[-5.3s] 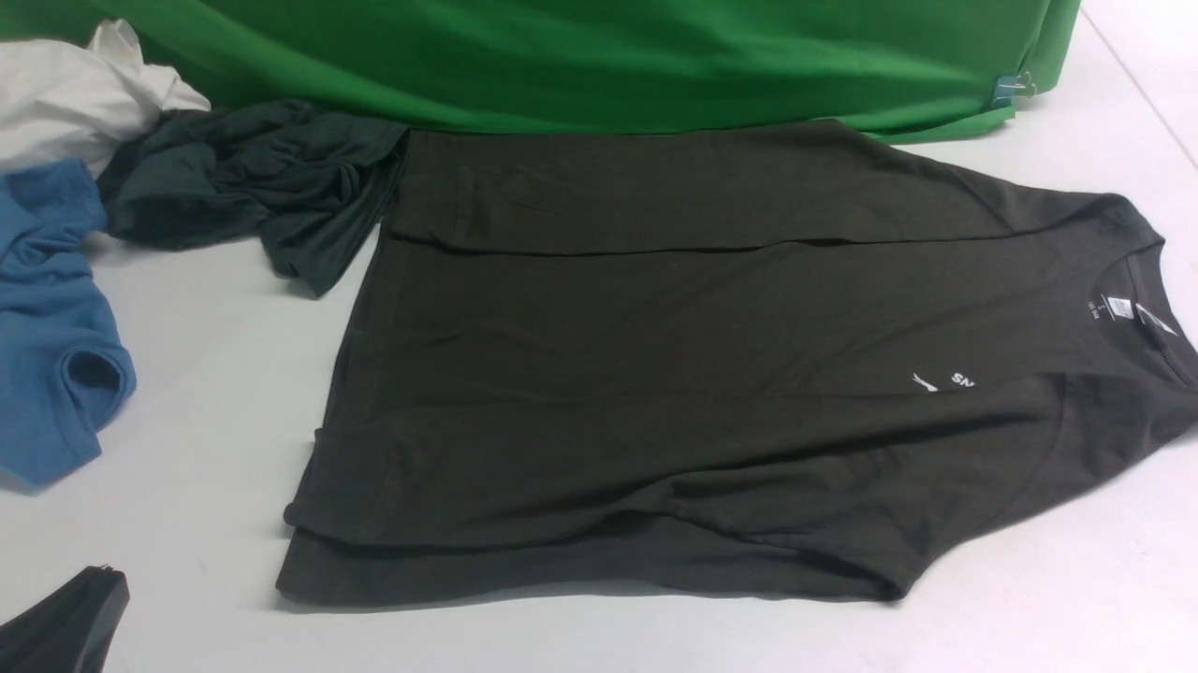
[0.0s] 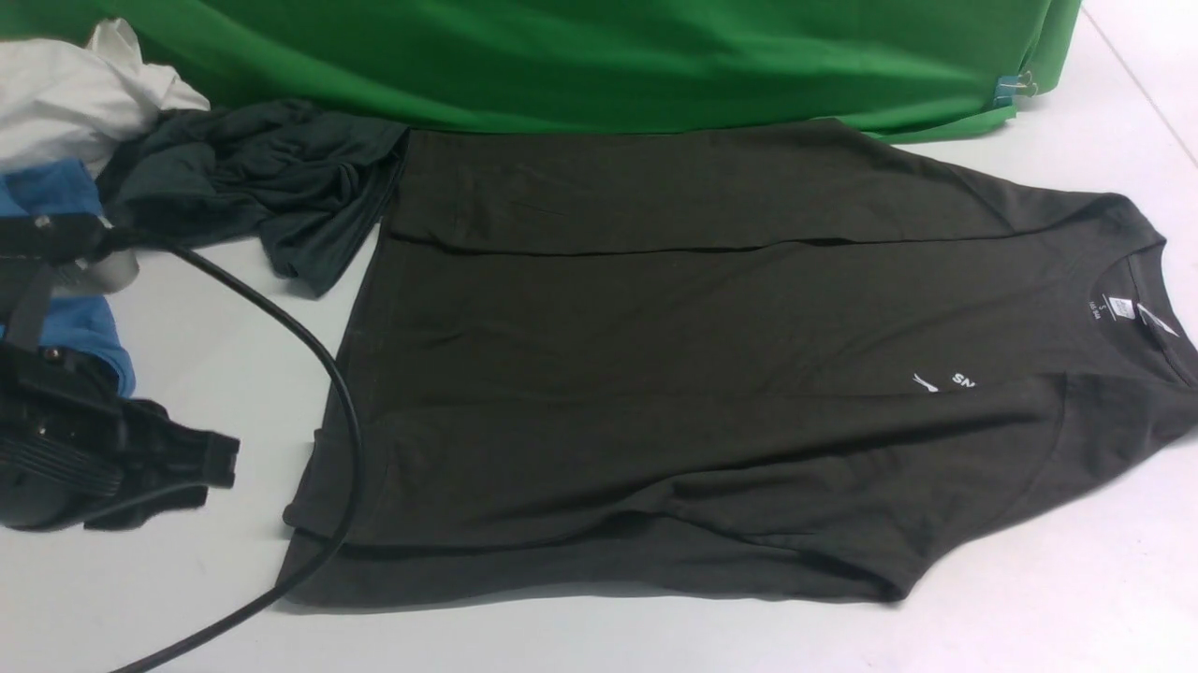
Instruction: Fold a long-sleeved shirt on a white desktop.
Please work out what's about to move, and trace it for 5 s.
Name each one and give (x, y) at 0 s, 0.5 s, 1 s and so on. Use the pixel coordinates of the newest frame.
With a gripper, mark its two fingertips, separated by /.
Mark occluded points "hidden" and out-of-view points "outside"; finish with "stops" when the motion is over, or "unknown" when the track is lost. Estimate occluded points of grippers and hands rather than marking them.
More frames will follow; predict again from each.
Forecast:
robot's left gripper: (181, 481)/(194, 482) (232, 451)/(295, 451) (307, 447)/(355, 446) (334, 444)/(337, 444) (341, 388)/(343, 388) (304, 453)/(346, 445) (327, 456)/(347, 454) (327, 417)/(334, 417) (326, 391)/(333, 391) (348, 428)/(367, 424) (395, 411)/(426, 397)
robot's right gripper: outside (1183, 395)/outside (1176, 444)/outside (1176, 432)/outside (1178, 406)/outside (1181, 383)/outside stops

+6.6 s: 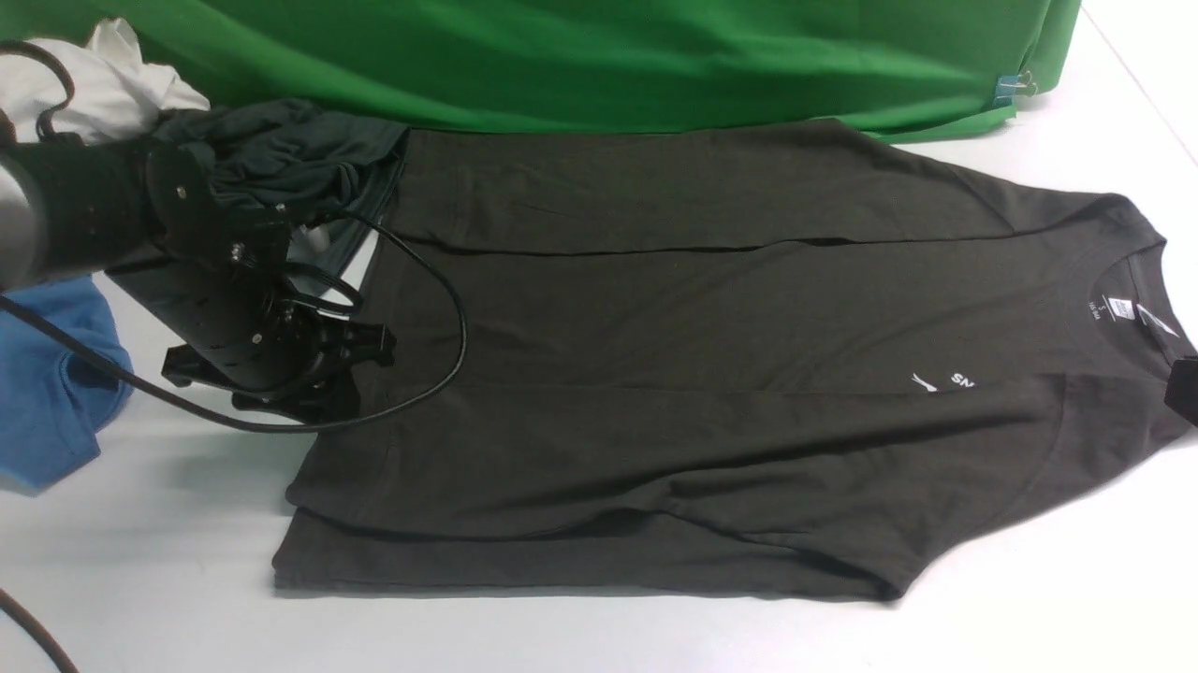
robot's left gripper: (325, 413)/(353, 410) (334, 388)/(340, 388) (384, 265)/(390, 265) (368, 173)/(374, 173) (382, 228)/(389, 227) (331, 213)/(400, 205) (356, 200)/(430, 185) (396, 230)/(451, 191) (398, 240)/(450, 201) (401, 221)/(447, 187) (424, 223)/(431, 217)
robot's right gripper: (1181, 382)/outside (1181, 383)/outside (1181, 383)/outside (1181, 383)/outside (1181, 383)/outside (1176, 390)/outside (1030, 241)/(1085, 237) (966, 245)/(1017, 239) (967, 224)/(1019, 219) stops

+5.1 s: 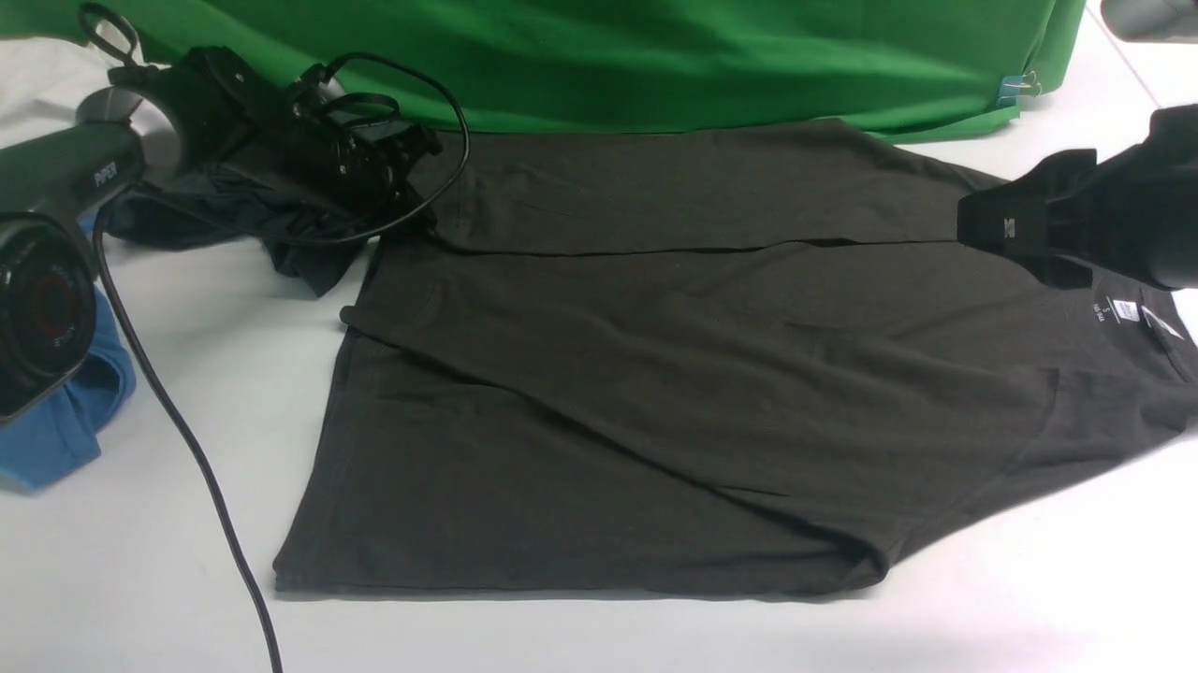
dark grey long-sleeved shirt: (711, 361) (711, 361) (711, 361) (710, 363) (708, 365) (708, 366) (708, 366) (709, 366) (711, 366) (716, 385) (726, 433)
robot's left gripper: (426, 220)/(429, 217) (418, 143)/(421, 141) (405, 236)/(409, 236) (353, 235)/(358, 235) (365, 302)/(377, 301) (301, 341)/(378, 342) (262, 587)/(353, 569) (307, 583)/(348, 569) (329, 578)/(335, 576) (329, 576)/(336, 574) (277, 579)/(285, 577)
robot's right gripper: (967, 218)/(1019, 214) (967, 218)/(1019, 214) (966, 238)/(1018, 233) (966, 245)/(1018, 241) (966, 245)/(1018, 241) (972, 255)/(1040, 243) (970, 251)/(1044, 237) (947, 377)/(1007, 338) (900, 602)/(907, 502) (881, 571)/(881, 556) (925, 564)/(926, 555)

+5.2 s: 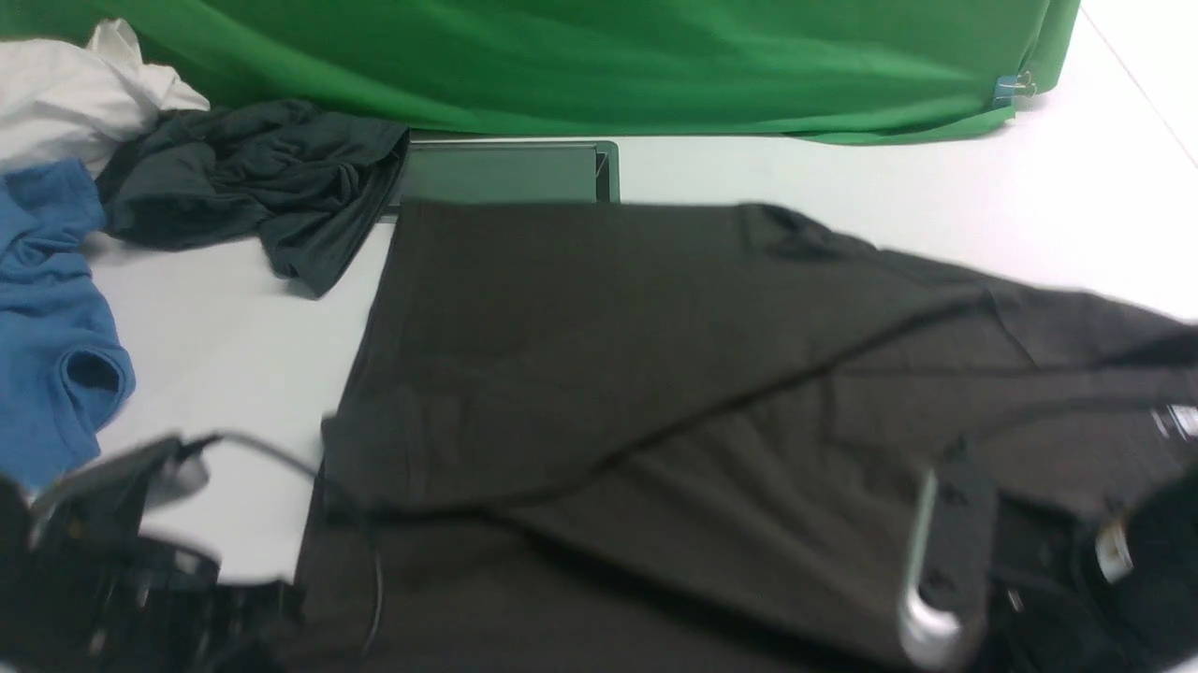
dark grey long-sleeved shirt: (730, 452) (734, 441) (732, 367) (740, 341) (737, 336) (737, 336) (726, 338) (658, 354) (580, 380) (680, 342) (874, 428)
robot's left gripper: outside (243, 555)/(250, 552) (338, 213)/(344, 211) (389, 212)/(408, 207) (340, 92)/(417, 82) (268, 304)/(349, 281) (312, 359)/(365, 332) (255, 424)/(275, 411) (87, 357)/(108, 340) (750, 100)/(776, 95) (1055, 478)/(1084, 486)
robot's right gripper: outside (967, 585)/(969, 575) (888, 256)/(891, 250) (833, 289)/(863, 255) (871, 116)/(925, 85) (869, 240)/(878, 235) (789, 285)/(816, 262) (927, 182)/(967, 167) (1011, 168)/(1058, 155) (1070, 120)/(1121, 106) (1154, 97)/outside

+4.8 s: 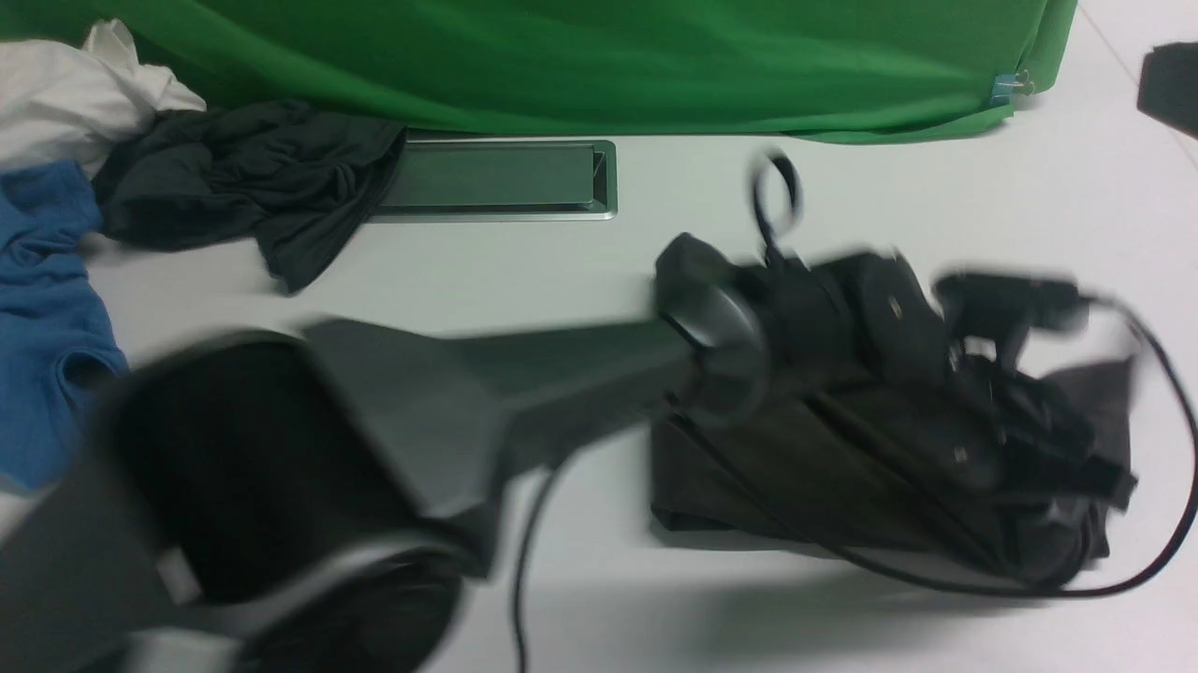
dark grey long-sleeved shirt: (876, 426) (872, 430) (872, 430) (872, 430) (872, 430) (883, 424) (894, 418) (900, 416) (906, 419) (887, 413) (801, 385)
robot's left gripper: (1054, 496)/(1081, 505) (1048, 371)/(1136, 412) (621, 253)/(714, 273) (618, 381)/(702, 375) (624, 399)/(704, 393) (625, 399)/(704, 394) (627, 398)/(702, 394) (634, 406)/(707, 400) (626, 427)/(696, 425) (586, 397)/(655, 397) (406, 177)/(410, 177)
robot's right gripper: (1156, 79)/outside (1165, 72)/outside (1038, 158)/(1109, 137) (824, 274)/(883, 250) (797, 328)/(816, 320) (917, 245)/(918, 244) (1114, 220)/(1120, 218) (1019, 183)/(1051, 184) (1178, 416)/outside (955, 379)/(969, 375) (764, 412)/(765, 411)

